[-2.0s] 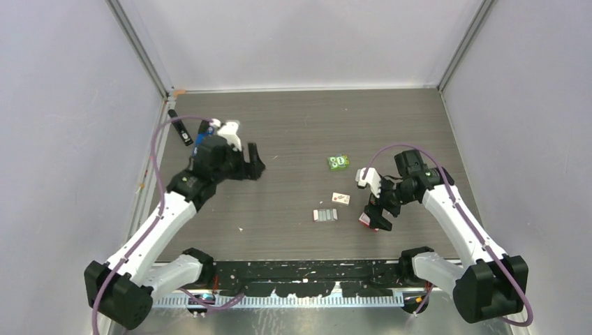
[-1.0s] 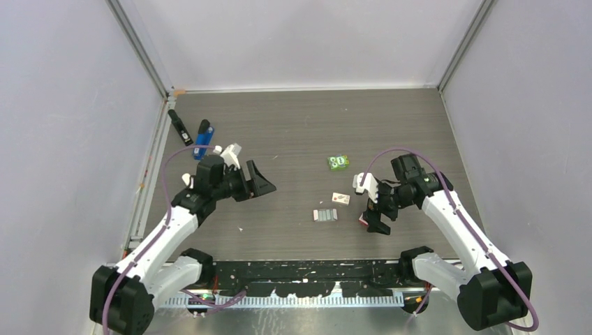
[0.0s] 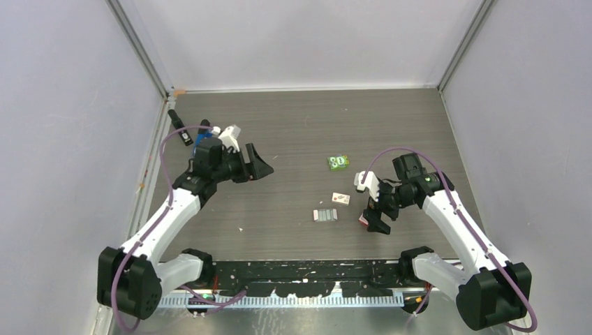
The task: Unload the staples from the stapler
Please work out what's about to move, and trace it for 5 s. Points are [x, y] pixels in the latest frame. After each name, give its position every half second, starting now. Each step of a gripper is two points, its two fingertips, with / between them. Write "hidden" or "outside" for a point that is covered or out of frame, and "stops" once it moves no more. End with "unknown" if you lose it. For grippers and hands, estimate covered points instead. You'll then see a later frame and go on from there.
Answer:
blue stapler: [203, 139] [203, 139] [203, 139] [203, 139] [203, 139] [208, 138] [233, 136] [265, 171] [285, 189] [300, 197] [300, 194]
robot's left gripper: [257, 172]/[272, 169] [206, 141]/[222, 132] [197, 123]/[217, 119] [200, 137]/[217, 135] [200, 136]/[213, 135] [204, 136]/[210, 135] [231, 126]/[238, 126] [265, 172]/[271, 173] [291, 188]/[297, 191] [300, 191]/[306, 194] [299, 188]/[305, 191]
robot's right gripper: [368, 229]/[372, 204] [368, 227]/[372, 202] [368, 227]/[372, 202] [368, 228]/[372, 203] [368, 228]/[372, 203] [368, 228]/[372, 203] [359, 223]/[362, 198] [327, 183]/[333, 168] [311, 180]/[320, 172] [309, 173]/[315, 170] [306, 177]/[310, 176]

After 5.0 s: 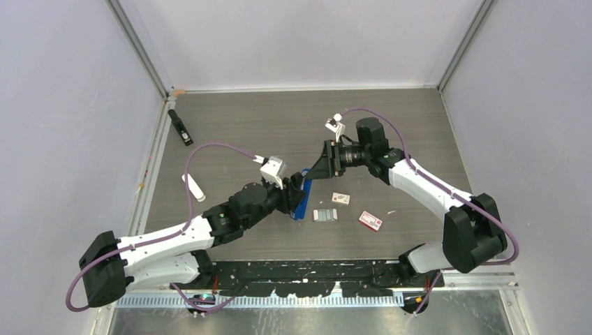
blue stapler: [300, 194] [300, 195] [297, 195] [292, 195] [288, 193] [285, 190] [284, 189] [283, 190] [284, 192] stops
robot's left gripper: [299, 188]/[306, 191] [299, 190]/[305, 193] [296, 190]/[302, 192] [286, 190]/[293, 192] [277, 184]/[284, 185] [274, 176]/[282, 177] [272, 171]/[280, 172] [271, 171]/[278, 172] [273, 175]/[280, 176] [274, 178]/[281, 179] [271, 181]/[278, 182]

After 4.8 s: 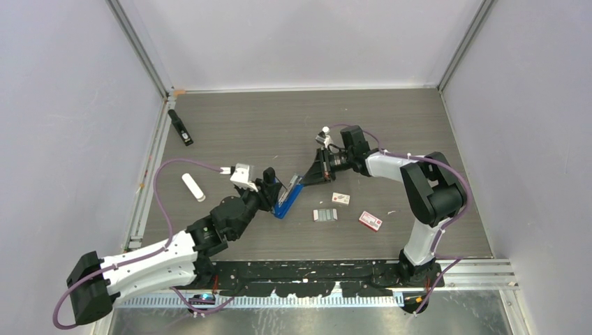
blue stapler: [284, 194] [285, 196] [282, 195] [271, 185] [275, 187] [289, 191] [291, 192] [294, 192] [293, 191] [298, 180] [304, 170]
robot's left gripper: [271, 179]/[279, 180] [273, 183]/[280, 185] [271, 186]/[279, 188] [266, 176]/[274, 178] [273, 178]/[281, 179] [287, 181]/[293, 183] [291, 183]/[297, 184] [294, 184]/[300, 185] [291, 183]/[300, 185] [274, 172]/[295, 178] [269, 155]/[290, 162]
robot's right gripper: [303, 184]/[303, 184] [304, 185]/[305, 185] [305, 189]/[308, 190] [311, 190]/[316, 190] [310, 180]/[313, 177] [299, 175]/[305, 175] [300, 179]/[304, 179] [300, 179]/[302, 179] [299, 177]/[300, 177] [302, 167]/[302, 167] [306, 157]/[307, 157]

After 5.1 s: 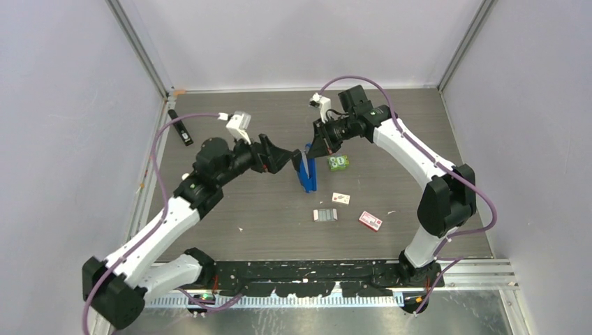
blue stapler: [306, 167] [308, 167] [307, 166] [301, 160] [291, 150] [291, 149] [290, 148] [279, 161] [277, 163] [281, 163] [283, 169]
robot's left gripper: [275, 149]/[294, 154] [291, 147]/[304, 153] [298, 152]/[301, 154] [286, 153]/[290, 156] [265, 154]/[271, 158] [262, 156]/[267, 160] [268, 162]/[273, 166] [270, 168]/[274, 172] [270, 168]/[274, 173] [277, 169]/[281, 175] [277, 173]/[281, 178]
robot's right gripper: [308, 157]/[309, 156] [309, 155]/[310, 154] [309, 154]/[310, 153] [307, 146]/[308, 145] [297, 131]/[297, 130] [297, 135]/[298, 134] [307, 145]/[308, 144] [322, 151]/[322, 151] [298, 139]/[305, 142] [288, 138]/[298, 155] [290, 159]/[302, 179]

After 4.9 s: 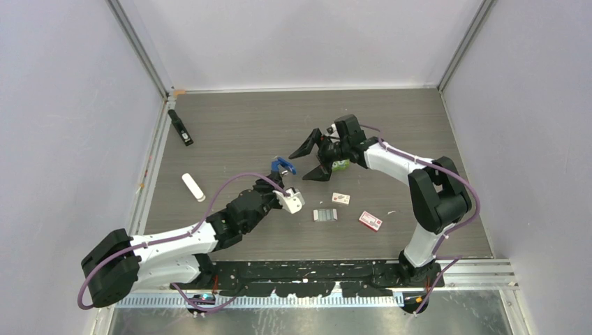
blue stapler: [282, 168] [284, 169] [288, 165] [293, 156] [298, 146] [296, 142] [294, 139] [292, 139] [291, 153] [291, 163] [290, 149]
robot's left gripper: [278, 173]/[281, 179] [282, 176]/[285, 182] [279, 172]/[285, 182] [259, 172]/[284, 189] [270, 179]/[283, 174] [286, 169]/[291, 162] [296, 153]/[298, 151] [284, 158]/[285, 157] [272, 171]/[276, 173] [264, 180]/[269, 183] [272, 165]/[275, 165]
robot's right gripper: [290, 158]/[303, 177] [280, 161]/[289, 179] [283, 164]/[287, 174] [295, 155]/[298, 163] [298, 148]/[301, 154] [299, 138]/[299, 143] [297, 140]/[297, 145] [296, 142]/[299, 143] [307, 161]/[310, 154] [318, 170]/[319, 161] [298, 160]/[302, 152]

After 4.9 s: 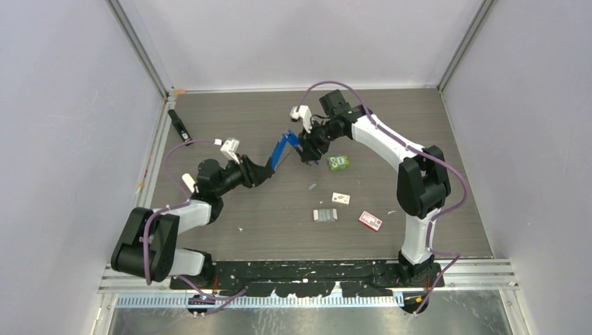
blue stapler: [290, 150] [290, 144] [283, 144] [269, 139] [261, 138] [252, 137] [246, 137] stops
black stapler: [180, 127] [180, 127] [180, 127] [180, 127] hidden hidden hidden hidden [180, 127] [180, 127] [196, 133]
robot's left gripper: [268, 169]/[272, 170] [284, 162]/[287, 161] [274, 151]/[276, 150] [254, 142]/[259, 139] [239, 140]/[246, 139] [232, 132]/[253, 129] [193, 129]/[212, 116] [173, 135]/[186, 122] [174, 131]/[187, 121] [176, 130]/[182, 125] [182, 133]/[186, 130]
robot's right gripper: [302, 161]/[305, 153] [288, 159]/[292, 157] [298, 154]/[305, 152] [316, 148]/[322, 145] [317, 150]/[323, 147] [319, 152]/[325, 148] [326, 167]/[330, 155] [326, 169]/[329, 156] [324, 174]/[327, 163] stops

